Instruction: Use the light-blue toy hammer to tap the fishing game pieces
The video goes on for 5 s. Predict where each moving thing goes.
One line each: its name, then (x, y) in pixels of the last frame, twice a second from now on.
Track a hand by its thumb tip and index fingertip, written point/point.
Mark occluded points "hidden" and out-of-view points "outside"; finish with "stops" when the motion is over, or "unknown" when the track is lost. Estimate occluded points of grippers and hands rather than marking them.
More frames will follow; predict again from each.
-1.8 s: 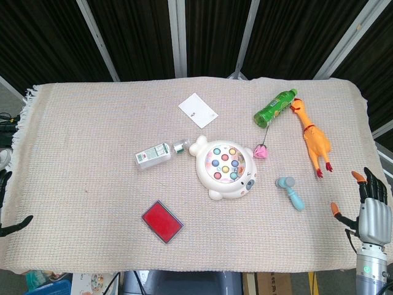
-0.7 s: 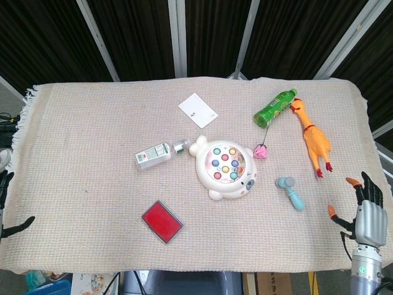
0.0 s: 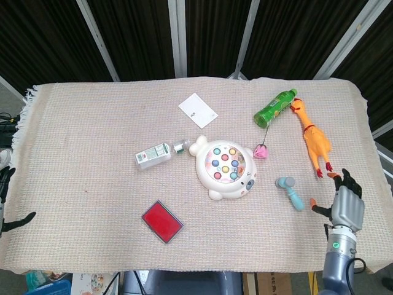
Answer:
right robot hand: (311, 200)/(328, 175) (302, 199)/(316, 178) (295, 201)/(308, 184) (290, 198)/(301, 184) (287, 195)/(298, 181) (286, 193)/(295, 181) (285, 192)/(295, 180) (284, 192)/(295, 180) stops

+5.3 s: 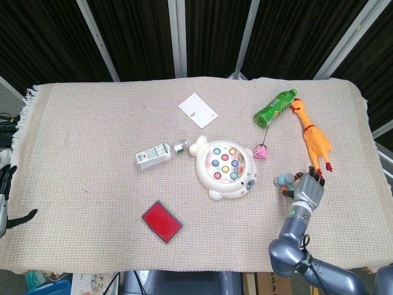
light-blue toy hammer: (290, 189) (290, 187) (289, 186) (288, 186) (288, 186) (287, 185) (280, 186) (274, 191) (268, 184) (263, 179) (256, 176)
right robot hand: (283, 187)/(294, 178) (282, 186)/(293, 176) (281, 185)/(291, 175) (281, 185)/(291, 175) (281, 185)/(290, 174) (280, 185)/(289, 174) (273, 187)/(283, 175) (267, 192)/(275, 179) (262, 186)/(270, 173) (257, 182)/(264, 169) (251, 179)/(257, 166)

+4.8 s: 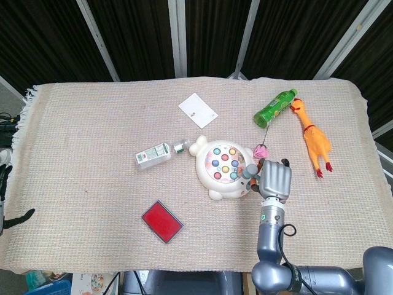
light-blue toy hammer: (259, 177) (252, 175) (249, 176) (249, 176) (247, 176) (246, 176) (245, 176) (243, 177) (243, 177) (240, 173) (236, 171)
right robot hand: (253, 179)/(259, 167) (247, 178)/(254, 165) (244, 179)/(251, 166) (244, 179)/(251, 167) (242, 179)/(248, 166) (241, 179)/(247, 166) (241, 180)/(246, 166) (239, 181)/(244, 167) (238, 181)/(243, 167) (236, 177)/(241, 163) (232, 175)/(237, 161)

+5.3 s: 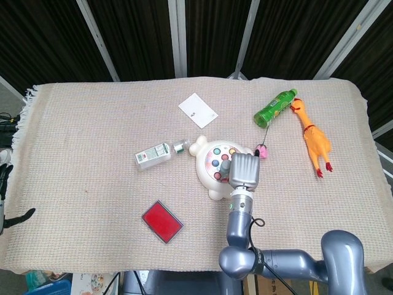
light-blue toy hammer: (233, 170) (232, 170) (237, 167) (262, 167) (288, 176) (298, 182) (302, 186) (301, 188) stops
right robot hand: (229, 175)/(234, 160) (228, 175)/(233, 160) (232, 171)/(236, 157) (256, 171)/(262, 156) (281, 179)/(288, 165) (292, 186)/(299, 172) (295, 190)/(302, 177) (295, 192)/(302, 179) (296, 193)/(302, 180) (298, 193)/(303, 180) (301, 193)/(304, 180)

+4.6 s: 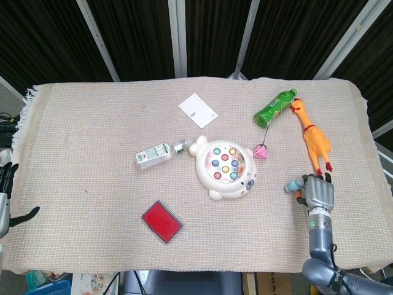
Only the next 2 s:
left robot hand: (39, 208)/(18, 164) (39, 208)/(19, 164) (40, 208)/(19, 165) (40, 208)/(20, 165) (41, 215)/(24, 171)
right robot hand: (298, 192)/(303, 179) (301, 194)/(304, 180) (302, 193)/(305, 180) (316, 184)/(323, 167) (317, 195)/(322, 168)

